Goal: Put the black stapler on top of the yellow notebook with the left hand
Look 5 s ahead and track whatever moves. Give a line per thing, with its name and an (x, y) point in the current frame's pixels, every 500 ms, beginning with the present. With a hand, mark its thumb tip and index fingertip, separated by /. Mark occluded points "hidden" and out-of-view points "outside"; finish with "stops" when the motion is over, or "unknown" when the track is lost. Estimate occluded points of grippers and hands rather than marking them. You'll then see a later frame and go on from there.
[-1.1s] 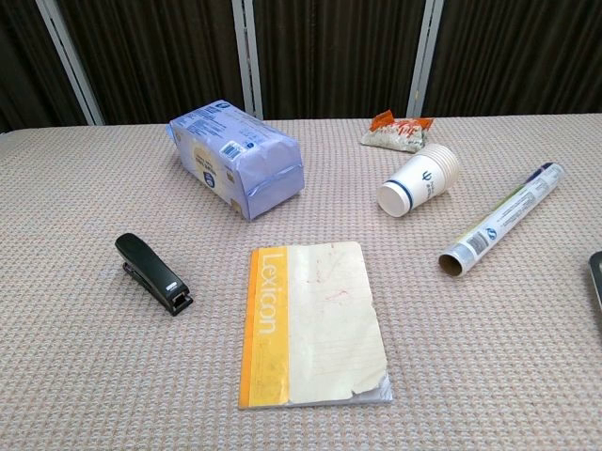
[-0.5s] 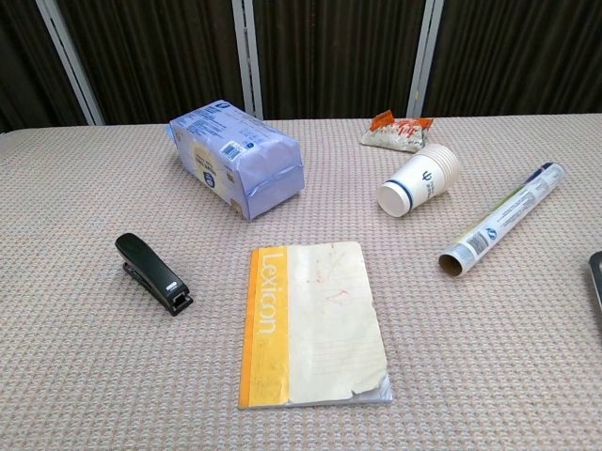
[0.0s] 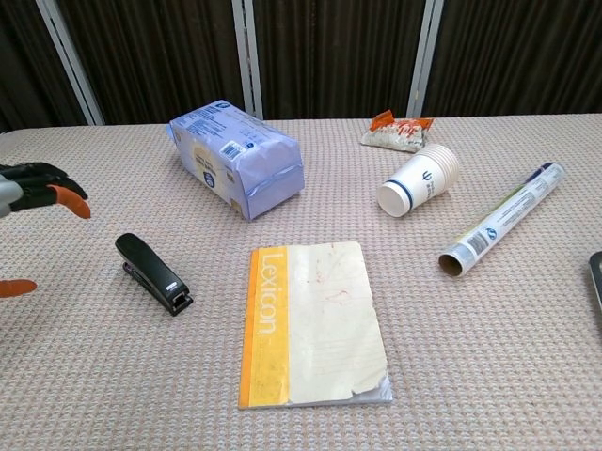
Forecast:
black stapler: (154, 273) (154, 273) (155, 272) (163, 259) (180, 235) (286, 200) (337, 241) (294, 250) (312, 281) (329, 327) (329, 327)
left robot hand: (35, 286)/(88, 216) (111, 286)/(158, 219) (134, 297)/(164, 254) (162, 275)/(178, 251) (180, 247)/(194, 218) (284, 212)/(303, 177) (333, 254)/(358, 222) (288, 264)/(312, 238) (306, 296)/(329, 274) (291, 317)/(367, 262) (223, 251)/(297, 148)

